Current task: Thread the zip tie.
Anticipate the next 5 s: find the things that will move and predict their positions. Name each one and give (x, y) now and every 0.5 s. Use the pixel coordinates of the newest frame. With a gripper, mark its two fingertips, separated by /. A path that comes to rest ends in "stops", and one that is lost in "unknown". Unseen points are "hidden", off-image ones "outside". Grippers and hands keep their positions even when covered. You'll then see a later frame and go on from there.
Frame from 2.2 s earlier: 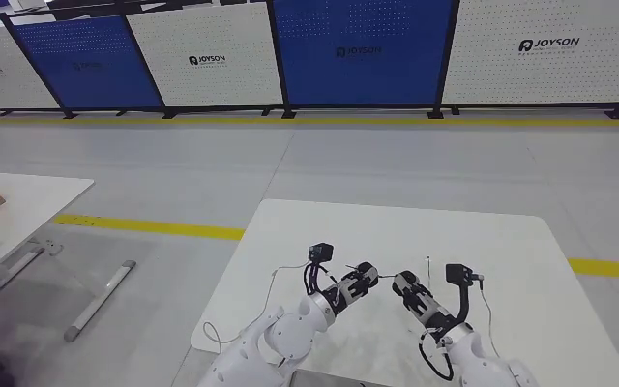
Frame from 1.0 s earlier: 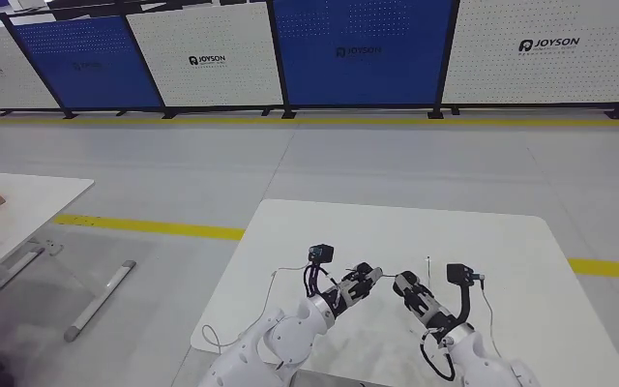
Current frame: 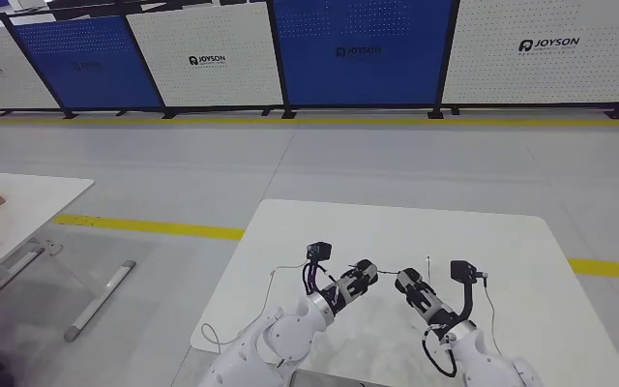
robot's right gripper: (396, 272)/(397, 272) (391, 270)/(416, 279) (390, 270)/(417, 280) (390, 270)/(417, 280) (390, 270)/(418, 280) (387, 268)/(418, 272) (387, 268)/(418, 272) (382, 268)/(416, 264) (386, 263)/(416, 262) (391, 264)/(392, 264) (390, 267)/(393, 266)

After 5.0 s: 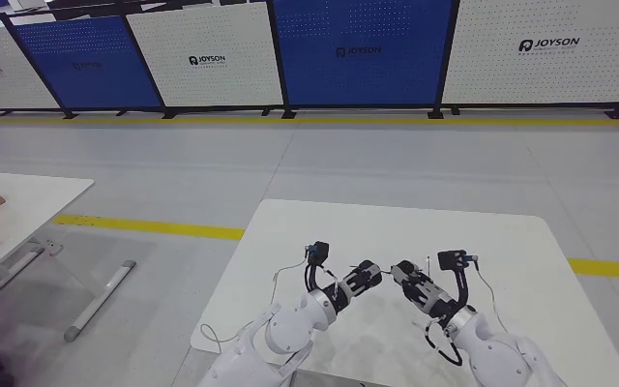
robot's left gripper: (379, 265)/(379, 264) (380, 265)/(380, 265) (381, 267)/(381, 267) (389, 273)/(390, 272) (387, 270)/(387, 270) (384, 268)/(384, 267) (375, 256)/(375, 255) (372, 252)/(372, 252) (378, 256)/(378, 255) stops
robot's right gripper: (390, 267)/(393, 266) (384, 272)/(410, 269) (396, 268)/(397, 268) (394, 269)/(394, 269) (395, 270)/(395, 270) (394, 269)/(397, 269) (394, 282)/(426, 278) (399, 277)/(438, 271) (400, 279)/(446, 264) (398, 279)/(446, 255) (394, 282)/(442, 257)

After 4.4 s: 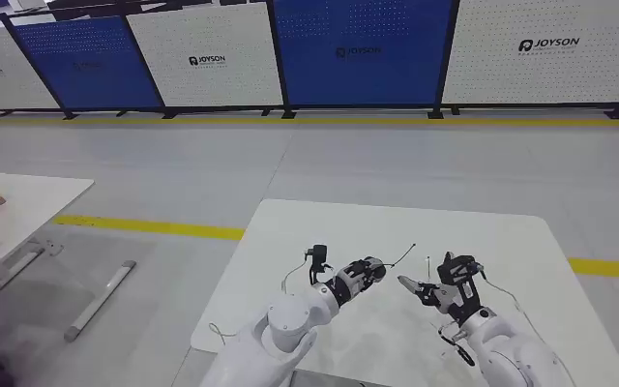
black zip tie: (388, 263) (390, 263) (392, 263) (394, 262) (396, 264) (398, 266) (398, 268) (398, 268) stops
robot's left gripper: (381, 258)/(381, 258) (382, 257)/(382, 256) (384, 257)/(384, 256) (387, 257)/(387, 257) (390, 259)/(390, 258) (392, 261)/(392, 260) stops
robot's right gripper: (397, 279)/(444, 256) (397, 280)/(445, 256) (393, 282)/(440, 257) (393, 276)/(422, 259) (392, 275)/(413, 262) (394, 273)/(408, 264) (400, 269)/(403, 267) (401, 268)/(402, 268) (400, 270)/(400, 270) (400, 271)/(408, 266) (397, 272)/(408, 266)

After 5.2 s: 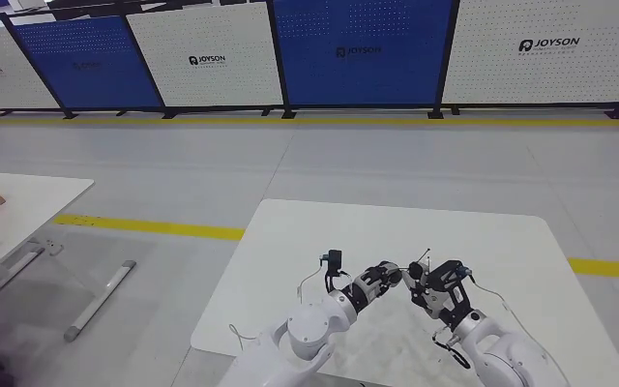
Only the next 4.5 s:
black zip tie: (403, 267) (402, 267) (403, 266) (404, 266) (404, 264) (402, 262) (399, 261) (399, 261) (398, 259) (385, 261)
robot's left gripper: (397, 263)/(397, 262) (399, 262)/(399, 262) (402, 263)/(402, 263) (401, 262)/(401, 262) (399, 259)/(399, 259) (397, 257)/(397, 257) (394, 254)/(394, 253) (394, 255)/(394, 254) (390, 253)/(390, 253) (379, 256)/(379, 255)
robot's right gripper: (398, 272)/(408, 265) (404, 268)/(404, 267) (401, 268)/(401, 268) (404, 267)/(404, 267) (403, 269)/(404, 269) (402, 271)/(402, 271) (401, 274)/(401, 273) (400, 274)/(400, 274) (397, 273)/(423, 260) (443, 274)/(487, 263)

